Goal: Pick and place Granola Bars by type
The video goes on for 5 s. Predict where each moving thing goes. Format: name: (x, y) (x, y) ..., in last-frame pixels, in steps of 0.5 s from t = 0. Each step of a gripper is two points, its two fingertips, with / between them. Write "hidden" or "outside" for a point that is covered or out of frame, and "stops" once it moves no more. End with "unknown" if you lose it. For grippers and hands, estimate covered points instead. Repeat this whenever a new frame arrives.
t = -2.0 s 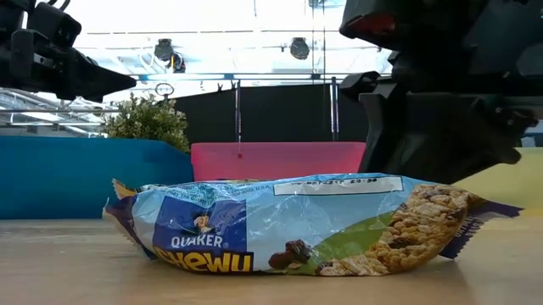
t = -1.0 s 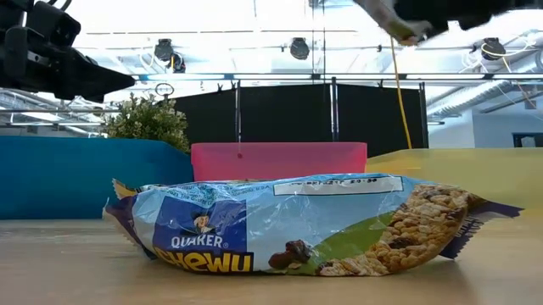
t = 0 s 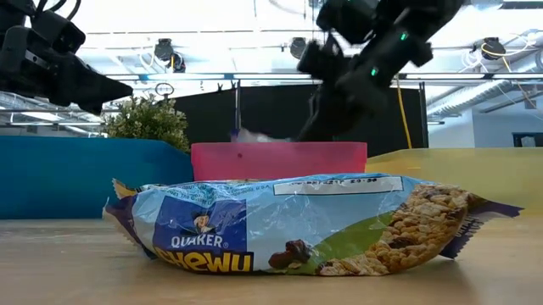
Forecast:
wrapped granola bar: (242, 208) (242, 208) (242, 208) (242, 208) (242, 208) (252, 208) (259, 207) (269, 118) (223, 31) (206, 43) hidden
blue Quaker Chewy granola bar: (305, 225) (305, 225) (305, 225) (305, 225) (305, 225) (305, 225) (307, 225) (326, 230) (344, 236) stops
robot's left gripper: (132, 91)/(130, 90) (132, 91)/(130, 90) (130, 85)/(129, 84) (164, 64)/(163, 64) (259, 124)/(251, 119) (252, 173)/(225, 175) (253, 230)/(236, 242) (250, 138)/(244, 137) (205, 37)/(203, 36) (187, 54)/(186, 52) (267, 110)/(267, 109)
robot's right gripper: (294, 149)/(293, 148) (296, 164)/(295, 163) (332, 79)/(329, 81) (380, 85)/(380, 85) (388, 86)/(388, 86) (388, 74)/(388, 74) (388, 77)/(388, 77) stops

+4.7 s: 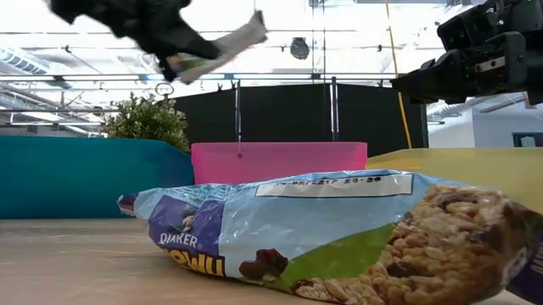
blue Quaker Chewy granola bar: (344, 236) (344, 236) (344, 236) (344, 236) (344, 236) (344, 236) (344, 236) (344, 236) (293, 233) (294, 228) (338, 45)
robot's left gripper: (218, 57)/(217, 55) (277, 147)/(277, 147) (273, 138)/(272, 131) (166, 41)/(163, 38) (132, 56)/(132, 56) (139, 65)/(137, 64) (137, 80)/(135, 78) (136, 85)/(134, 84) (134, 86)/(132, 84) stops
robot's right gripper: (389, 81)/(389, 81) (390, 85)/(390, 85) (390, 87)/(390, 87) (391, 92)/(391, 92) (384, 97)/(384, 97) (375, 90)/(375, 90) (290, 18)/(291, 26) (199, 81)/(242, 111) (340, 292)/(335, 243) (342, 289)/(323, 248) (262, 54)/(259, 60)

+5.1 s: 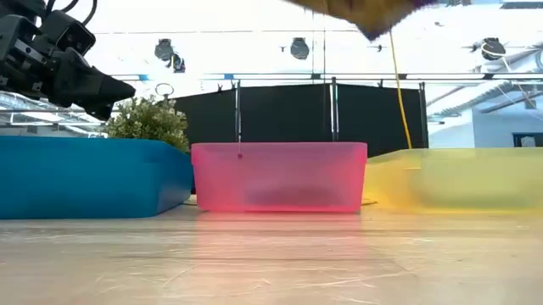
blue Quaker Chewy granola bar: (348, 0) (392, 10) (359, 58) (325, 106) (297, 142) (289, 133) hidden hidden hidden hidden hidden
robot's left gripper: (134, 89)/(131, 87) (134, 88)/(131, 86) (135, 88)/(132, 86) (142, 83)/(140, 82) (145, 67)/(143, 66) (145, 59)/(144, 59) (145, 60)/(143, 59) (146, 62)/(145, 61) (150, 74)/(150, 74) (140, 59)/(140, 59) (129, 69)/(129, 69)
robot's right gripper: outside (372, 2)/(369, 6) (358, 74)/(357, 76) (306, 134)/(306, 134) (298, 156)/(298, 156) (288, 144)/(288, 144) (285, 177)/(285, 177) (289, 169)/(289, 169) (322, 92)/(321, 92) (394, 43)/(394, 43) (414, 57)/(414, 57)

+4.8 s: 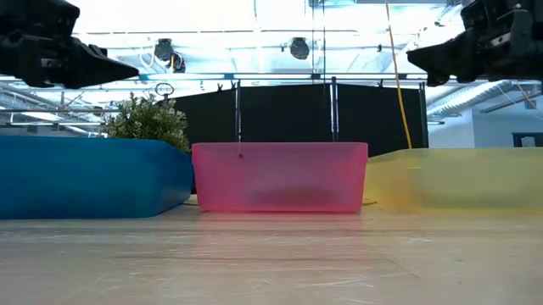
robot's left gripper: (138, 72)/(138, 72) (124, 69)/(123, 69) (126, 73)/(126, 73) (130, 78)/(127, 77) stops
robot's right gripper: (408, 52)/(408, 52) (421, 62)/(421, 62) stops

